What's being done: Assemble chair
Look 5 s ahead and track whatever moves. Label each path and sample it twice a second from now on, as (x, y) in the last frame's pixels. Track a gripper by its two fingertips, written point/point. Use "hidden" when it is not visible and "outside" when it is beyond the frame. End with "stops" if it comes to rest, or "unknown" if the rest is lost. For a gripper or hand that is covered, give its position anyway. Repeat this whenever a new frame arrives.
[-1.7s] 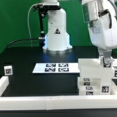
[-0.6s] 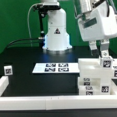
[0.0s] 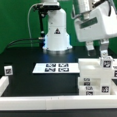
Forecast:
gripper: (90, 55)/(101, 55) (71, 54)/(87, 52) (60, 56)/(80, 53) (37, 59)/(58, 57) (29, 60)/(49, 58) (19, 62)/(38, 61) (18, 70)/(37, 67) (18, 70)/(36, 68) (11, 70)/(29, 68) (8, 69)/(26, 67) (8, 67)/(26, 64)

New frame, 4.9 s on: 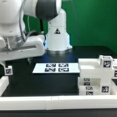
white tagged chair nut: (8, 70) hidden hidden hidden hidden hidden (30, 65) (32, 70) (30, 73) (30, 74) (29, 75)
gripper: (8, 67)/(25, 64) outside/(16, 65) outside/(17, 69) (1, 71)/(17, 70) (1, 71)/(17, 70) (11, 71)/(18, 71) (25, 67)/(32, 66) (29, 73)/(36, 73) (26, 74)/(33, 75) (24, 74)/(36, 76) (18, 71)/(35, 72)

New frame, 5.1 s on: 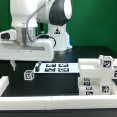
white tagged chair nut: (29, 75) (29, 75) (29, 75) (29, 75) (29, 75) (29, 75) (30, 73) (33, 65) (38, 58) (49, 52) (75, 44)
gripper: (18, 71)/(35, 71) (25, 71)/(42, 70) (16, 69)/(33, 69) (19, 70)/(35, 71) (20, 69)/(36, 71) (21, 73)/(37, 75) (25, 74)/(32, 75) (32, 57)/(39, 57) (28, 63)/(36, 63) (50, 50)/(58, 50) (67, 43)/(76, 43)

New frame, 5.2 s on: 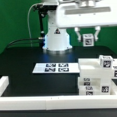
white tagged chair nut: (88, 40) (97, 44) (102, 47) (103, 50) (104, 52) (103, 52) (103, 53) stops
gripper: (84, 42)/(92, 41) (94, 45)/(103, 45) (96, 49)/(105, 49) (99, 52)/(108, 52) (100, 54)/(109, 53) (100, 51)/(109, 50) (99, 52)/(107, 51) (98, 55)/(106, 54) (98, 55)/(106, 54) (93, 55)/(111, 54) (94, 51)/(114, 50)

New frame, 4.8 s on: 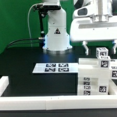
white tagged chair nut: (102, 53) (102, 53) (102, 53) (102, 53) (103, 53) (103, 53) (99, 53) (98, 54) stops
white tagged chair nut: (105, 62) (105, 62) (105, 62) (105, 62) (106, 62) (106, 62) (103, 62) stops
gripper: (92, 54)/(111, 53) (94, 50)/(114, 50) (91, 50)/(112, 49) (95, 54)/(115, 54) (101, 55)/(110, 55) (101, 55)/(109, 55) (97, 55)/(104, 56) (96, 55)/(106, 57) (88, 53)/(108, 54) (90, 54)/(110, 53) (96, 54)/(104, 54)

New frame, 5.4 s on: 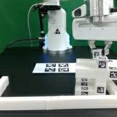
white tagged chair nut: (98, 54) (99, 54) (99, 55) (99, 54) (99, 54) (99, 54) (101, 55) (102, 55) (102, 55) (101, 54) (101, 54)
white tagged chair nut: (102, 63) (101, 63) (101, 64) (101, 64) (101, 63) (100, 63) (98, 63) stops
gripper: (96, 54)/(104, 54) (99, 54)/(103, 55) (93, 53)/(110, 54) (91, 54)/(112, 54) (96, 55)/(106, 55) (98, 54)/(106, 55) (100, 54)/(105, 55) (94, 54)/(112, 55) (91, 55)/(112, 54) (97, 55)/(107, 55) (97, 54)/(104, 55)

